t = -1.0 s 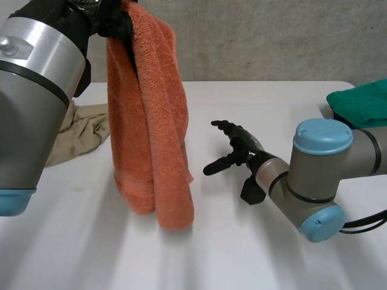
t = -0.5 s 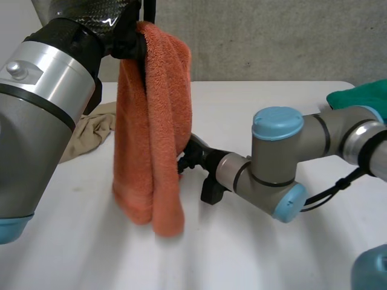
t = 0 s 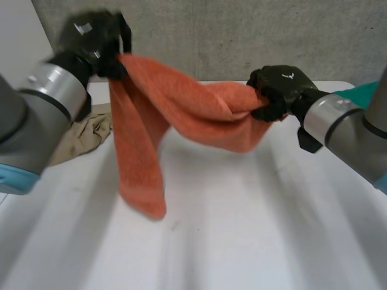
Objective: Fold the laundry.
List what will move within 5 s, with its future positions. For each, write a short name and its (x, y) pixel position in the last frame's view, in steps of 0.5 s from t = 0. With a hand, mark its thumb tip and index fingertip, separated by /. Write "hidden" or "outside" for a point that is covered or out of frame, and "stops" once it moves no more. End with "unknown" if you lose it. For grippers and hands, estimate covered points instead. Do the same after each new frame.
orange towel: (172, 121) (225, 192) (210, 190) (205, 162) (205, 118) (208, 160) (202, 171) (198, 170) (215, 176) (211, 52) (207, 123)
left robot hand: (123, 74)/(127, 59) (181, 206)/(201, 154) (150, 192)/(173, 155) (142, 168)/(162, 141) (150, 137)/(163, 117) (146, 153)/(158, 120) (126, 156)/(148, 127) (115, 155)/(131, 142) (88, 171)/(103, 162) outside (88, 143)/(94, 132)
right robot hand: (254, 114)/(254, 97) (288, 177)/(269, 140) (280, 194)/(259, 156) (278, 175)/(260, 144) (278, 132)/(269, 114) (292, 164)/(274, 128) (300, 186)/(274, 152) (292, 177)/(278, 162) (325, 201)/(304, 185) (337, 55)/(328, 43) (300, 152)/(292, 138)

